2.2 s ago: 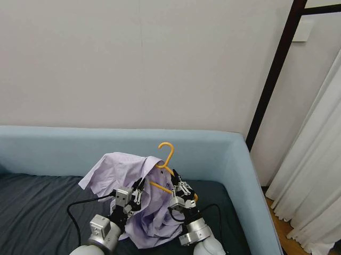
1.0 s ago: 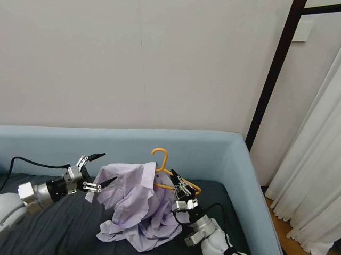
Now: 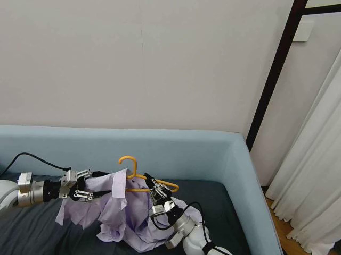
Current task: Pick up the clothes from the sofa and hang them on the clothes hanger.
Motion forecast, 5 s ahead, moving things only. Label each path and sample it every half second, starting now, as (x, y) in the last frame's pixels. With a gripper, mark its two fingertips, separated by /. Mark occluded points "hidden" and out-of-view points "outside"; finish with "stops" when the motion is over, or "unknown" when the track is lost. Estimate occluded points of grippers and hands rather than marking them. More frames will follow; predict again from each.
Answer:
lavender shirt: (128, 210) (127, 214) (128, 214) (126, 211) (123, 211) (121, 211) (121, 210) (128, 208) (137, 205) (143, 200) (144, 195)
orange plastic hanger: (131, 180) (127, 184) (126, 182) (116, 175) (110, 174) (107, 173) (106, 171) (109, 171) (115, 174) (123, 174) (125, 167)
robot's left gripper: (107, 174)/(109, 190) (110, 186)/(111, 190) (110, 189)/(110, 190) (101, 183)/(101, 183) (96, 184)/(96, 185) (94, 183)/(94, 183) (93, 181)/(93, 182) (95, 180)/(95, 181) (103, 184)/(103, 185) (112, 181)/(112, 182) (113, 174)/(113, 175)
robot's right gripper: (147, 175)/(146, 176) (143, 176)/(142, 177) (148, 172)/(145, 175) (152, 184)/(138, 197) (163, 194)/(146, 200) (148, 197)/(135, 201) (148, 196)/(144, 197) (160, 185)/(160, 185) (175, 164)/(175, 164) (177, 145)/(177, 145) (187, 138)/(187, 138)

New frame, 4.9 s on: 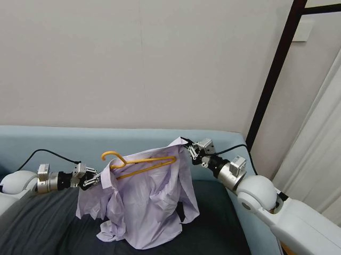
lavender shirt: (144, 196) (145, 194) (147, 197) (161, 187) (157, 186) (152, 182) (151, 186) (151, 191) stops
orange plastic hanger: (125, 166) (126, 168) (136, 163) (151, 155) (144, 152) (138, 144) (137, 150) (137, 157) (137, 158) (137, 158) (136, 161)
robot's left gripper: (113, 175)/(113, 175) (113, 177)/(114, 178) (124, 172)/(124, 173) (141, 166)/(141, 166) (133, 162)/(134, 163) (128, 154)/(128, 154) (125, 167)/(125, 168) (126, 167)/(126, 167) (125, 168)/(125, 169) (126, 167)/(126, 167) (124, 172)/(124, 172)
robot's right gripper: (183, 138)/(183, 138) (182, 135)/(182, 135) (172, 147)/(172, 147) (153, 153)/(153, 153) (155, 147)/(151, 148) (169, 169)/(155, 177) (193, 147)/(175, 160) (202, 160)/(183, 170) (204, 155)/(192, 162) (194, 157)/(193, 158) (198, 146)/(198, 146)

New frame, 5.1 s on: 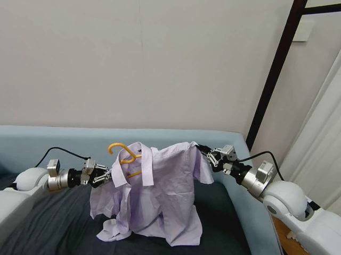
lavender shirt: (151, 192) (150, 193) (149, 196) (157, 199) (163, 200) (167, 201) (170, 201) (173, 201) (173, 197) (166, 189) (169, 180)
orange plastic hanger: (136, 161) (136, 160) (137, 164) (150, 167) (161, 169) (168, 169) (172, 169) (175, 169) (175, 158) (171, 147) (172, 130)
robot's left gripper: (124, 173)/(124, 173) (124, 171)/(124, 172) (125, 174)/(125, 175) (137, 176)/(137, 176) (146, 178)/(146, 178) (159, 176)/(159, 176) (160, 176)/(160, 176) (160, 170)/(160, 173) (146, 151)/(146, 164) (118, 129)/(121, 147) (117, 139)/(127, 154)
robot's right gripper: (198, 146)/(198, 146) (205, 147)/(201, 149) (196, 139)/(185, 156) (188, 160)/(181, 181) (190, 155)/(182, 174) (208, 166)/(205, 178) (207, 176)/(207, 178) (207, 175)/(207, 177) (208, 167)/(207, 169) (203, 159)/(202, 161) (205, 143)/(204, 144)

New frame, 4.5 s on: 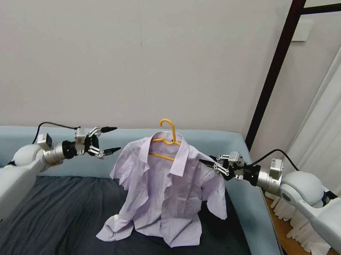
lavender shirt: (166, 189) (169, 180) (170, 175) (170, 172) (171, 170) (171, 171) (170, 171) (171, 170) (172, 169) (173, 168) (177, 160)
orange plastic hanger: (171, 147) (172, 130) (171, 125) (170, 123) (170, 121) (170, 122) (170, 123) (170, 122) (171, 122) (172, 119) (180, 105)
robot's left gripper: (118, 129)/(121, 147) (117, 139)/(127, 154) (117, 151)/(138, 158) (128, 139)/(143, 144) (144, 143)/(151, 146) (140, 145)/(157, 153) (141, 140)/(155, 145) (147, 135)/(149, 136) (154, 116)/(154, 116) (162, 130)/(162, 130) (145, 131)/(153, 135)
robot's right gripper: (203, 159)/(202, 161) (205, 143)/(204, 144) (207, 133)/(206, 134) (202, 133)/(201, 135) (204, 133)/(203, 135) (203, 134)/(202, 135) (202, 135)/(201, 136) (204, 135)/(203, 137) (204, 135)/(203, 136) (204, 134)/(203, 135) (207, 126)/(206, 128)

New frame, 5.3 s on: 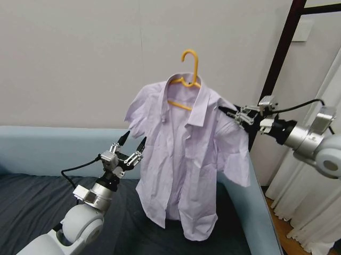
lavender shirt: (184, 152) (224, 138) (264, 124) (299, 114) (299, 114) (295, 111) (285, 105) (283, 99) (278, 100) (274, 97) (274, 98)
orange plastic hanger: (190, 92) (239, 74) (289, 56) (332, 43) (332, 43) (325, 41) (311, 39) (312, 32) (310, 36) (301, 34) (304, 35)
robot's left gripper: (129, 133)/(145, 139) (107, 150)/(129, 153) (108, 151)/(130, 153) (108, 149)/(130, 151) (112, 150)/(133, 153) (110, 154)/(132, 156) (107, 154)/(129, 156) stops
robot's right gripper: (222, 108)/(220, 109) (255, 79)/(253, 80) (326, 56)/(323, 57) outside outside outside (321, 56)/(318, 56) (321, 46)/(318, 47) (314, 48)/(311, 48) (303, 46)/(300, 46) (305, 48)/(303, 49)

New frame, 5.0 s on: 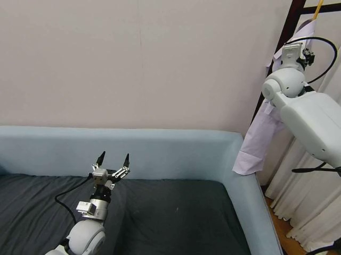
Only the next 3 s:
lavender shirt: (274, 98) (272, 102) (273, 102) (274, 103) stops
orange plastic hanger: (304, 35) (302, 40) stops
robot's left gripper: (105, 153)/(127, 155) (103, 154)/(125, 156) (103, 155)/(125, 157) (103, 157)/(125, 158) (79, 177)/(105, 171) (93, 216)/(116, 209) (96, 215)/(120, 208)
robot's right gripper: (305, 48)/(303, 49) (302, 54)/(299, 54) (311, 47)/(294, 48) (284, 59)/(257, 62) (251, 129)/(229, 132) (250, 194)/(228, 197) (249, 198)/(226, 200)

